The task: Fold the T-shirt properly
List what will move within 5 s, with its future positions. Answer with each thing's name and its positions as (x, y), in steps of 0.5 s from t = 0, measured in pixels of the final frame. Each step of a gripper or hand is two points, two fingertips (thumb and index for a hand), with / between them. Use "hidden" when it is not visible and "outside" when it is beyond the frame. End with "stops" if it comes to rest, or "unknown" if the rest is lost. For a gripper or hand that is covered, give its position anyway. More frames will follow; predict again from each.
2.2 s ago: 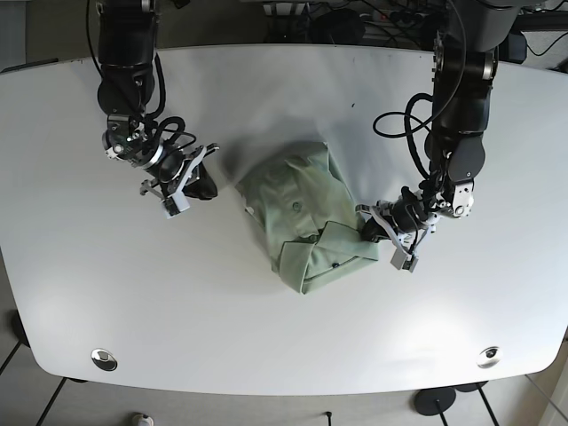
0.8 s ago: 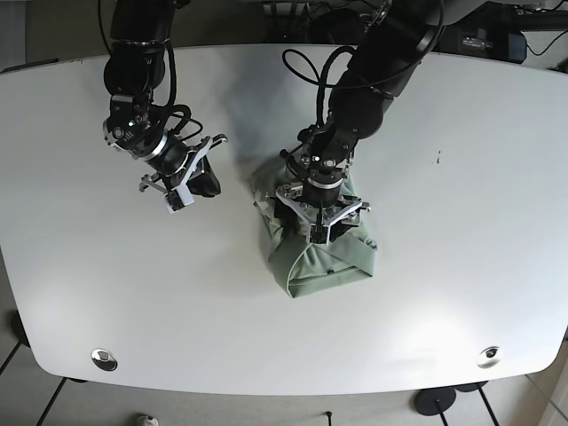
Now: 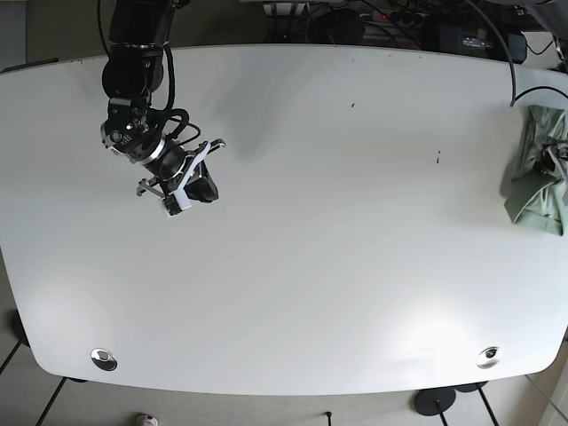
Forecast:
folded green polo shirt: (550, 170) (561, 153) (561, 153) (561, 153) (561, 153) (561, 153) (561, 153) (561, 153) (563, 199) (565, 275) hidden
mauve T-shirt: hidden hidden hidden hidden hidden (233, 415) (257, 414) (268, 311) (268, 241) (270, 233) (270, 233)
person's hand: outside outside outside outside outside outside outside (317, 346)/(270, 342) (398, 328)/(376, 319) (534, 298)/(552, 281) outside
robot's left gripper: (565, 174)/(540, 161) outside/(552, 178) (465, 233)/(433, 222) (414, 145)/(376, 140) (393, 34)/(353, 29) outside outside outside (431, 46)/(390, 43) (404, 83)/(356, 79) (400, 115)/(354, 112)
robot's right gripper: (211, 199)/(208, 200) (212, 197)/(209, 199) (175, 193)/(172, 194) (155, 145)/(152, 146) (149, 58)/(145, 59) outside (187, 9)/(184, 8) outside (153, 15)/(150, 16) (171, 157)/(148, 163) (217, 263)/(181, 269)

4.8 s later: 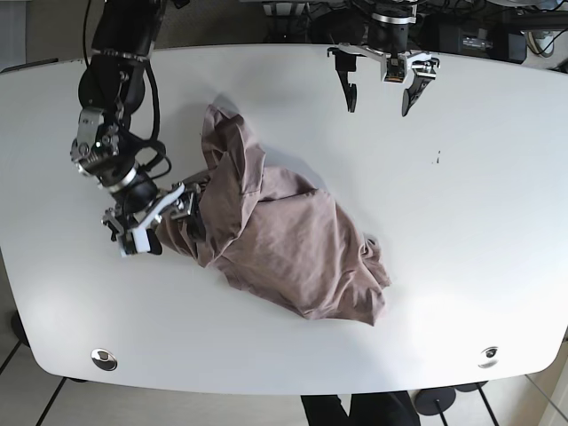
mauve T-shirt: (270, 233) (270, 233) (272, 233) (269, 313) (269, 329) (257, 335) (256, 334) (254, 334) (241, 328) (324, 371) (335, 323)
robot's left gripper: (404, 105)/(356, 101) (398, 117)/(353, 113) (397, 123)/(352, 120) (351, 123)/(305, 113) (398, 157)/(347, 150) (405, 181)/(356, 176) (322, 251)/(282, 230) (285, 286)/(245, 267) (328, 305)/(328, 305) outside (439, 319)/(439, 319)
robot's right gripper: (196, 242)/(157, 250) (235, 256)/(198, 262) (214, 243)/(212, 244) (248, 378)/(245, 379) outside outside outside outside outside outside (137, 382)/(133, 382)

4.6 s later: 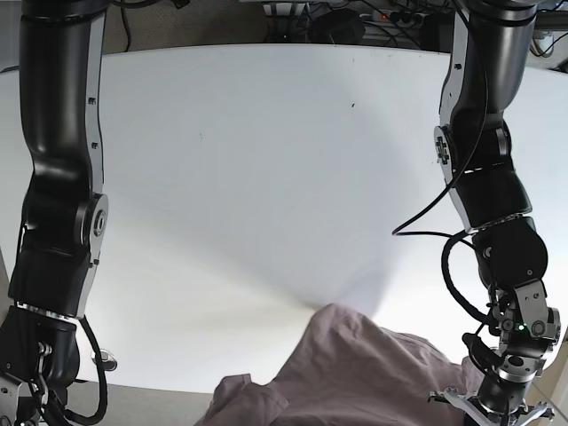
mauve T-shirt: (346, 382) (332, 308) (319, 234) (310, 186) (310, 180) (310, 186) (307, 200) (304, 204) (304, 204) (302, 204) (301, 201)
robot's left gripper: outside (436, 278)/(436, 278) (413, 142)/(413, 142) (424, 104)/(423, 103) (447, 129)/(429, 125) (431, 126)/(415, 120) (446, 185)/(418, 174) (458, 236)/(432, 225) (477, 266)/(453, 265) (439, 277)/(419, 280) (392, 261)/(374, 258)
robot's right gripper: outside (128, 335)/(125, 335) (119, 199)/(117, 198) (132, 140)/(122, 140) (152, 179)/(110, 183) (195, 191)/(154, 194) (190, 188)/(186, 188) stops

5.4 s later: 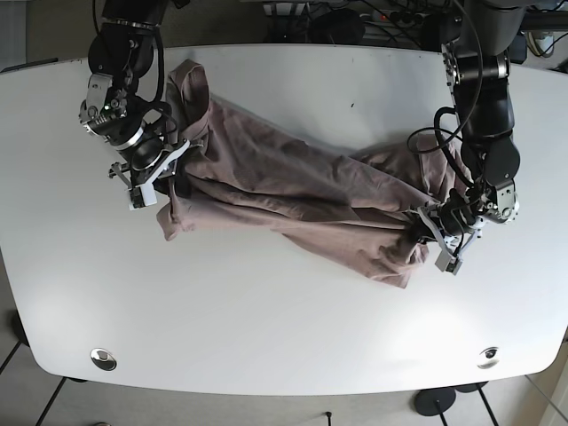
mauve T-shirt: (304, 186) (302, 238) (306, 395) (319, 224) (337, 183) (335, 183) (334, 183) (312, 196) (301, 319) (298, 303) (301, 210)
robot's left gripper: (415, 244)/(414, 243) (461, 329)/(459, 328) outside (495, 258)/(493, 257) (503, 202)/(501, 202) (501, 200)/(499, 199) (501, 199)/(499, 199) (501, 258)/(499, 258) (495, 396)/(494, 396) (508, 349)/(506, 349) (488, 183)/(486, 182)
robot's right gripper: (181, 196)/(177, 197) (159, 276)/(154, 278) outside (184, 228)/(178, 231) (196, 174)/(185, 179) (164, 159)/(133, 164) (178, 158)/(174, 158) (145, 197)/(143, 198) (123, 367)/(120, 368) (87, 342)/(84, 343) (124, 143)/(122, 144)

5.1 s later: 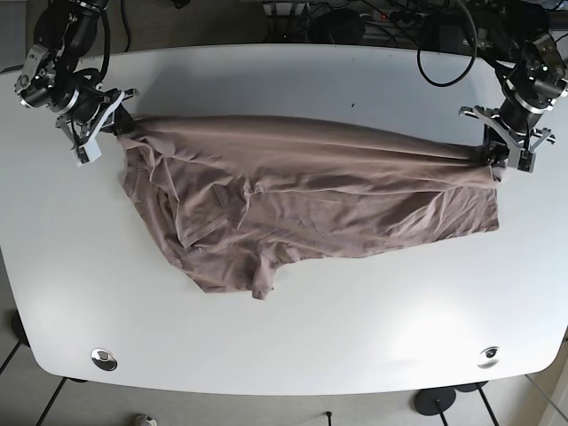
mauve T-shirt: (302, 190) (304, 167) (304, 167) (304, 167) (304, 167) (304, 167) (304, 167) (304, 166) (305, 169) (336, 234) (400, 339)
robot's left gripper: (490, 168)/(489, 168) (504, 125)/(476, 118) (506, 174)/(487, 171) (503, 164)/(484, 161) (508, 168)/(489, 165) (510, 171)/(491, 168) (513, 180)/(485, 191) (481, 197)/(480, 197) (495, 206)/(495, 206) (497, 348)/(496, 348) outside
robot's right gripper: (127, 132)/(125, 133) (147, 105)/(109, 116) (159, 198)/(116, 212) (183, 228)/(152, 234) (173, 230)/(155, 230) (171, 231)/(170, 231) (171, 232)/(169, 231) (171, 231)/(170, 231) (159, 224)/(157, 225) (110, 323)/(108, 323) outside

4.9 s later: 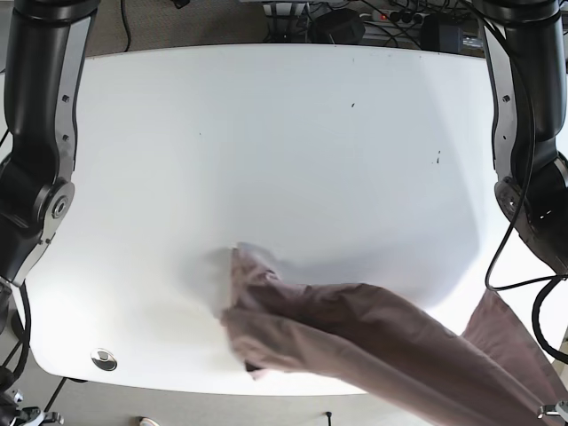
mauve T-shirt: (395, 346) (421, 309) (437, 285) (443, 273) (444, 266) (430, 259) (397, 239) (364, 220) (342, 174) (351, 174) (351, 174)
robot's left gripper: outside (525, 257)/(524, 257) (551, 161)/(550, 161) (544, 143)/(543, 143) (500, 226)/(469, 227) (438, 300)/(407, 307) (412, 279)/(408, 280) (323, 204)/(319, 202) (308, 146)/(303, 142) (357, 182)/(333, 171) (467, 255)/(444, 257)
robot's right gripper: outside (166, 292)/(147, 296) (283, 254)/(247, 274) (296, 275)/(257, 285) (294, 271)/(254, 284) (265, 249)/(223, 260) (226, 262)/(183, 267) (189, 245)/(152, 253) (191, 223)/(156, 227) (226, 243)/(192, 246) (215, 238)/(209, 237)

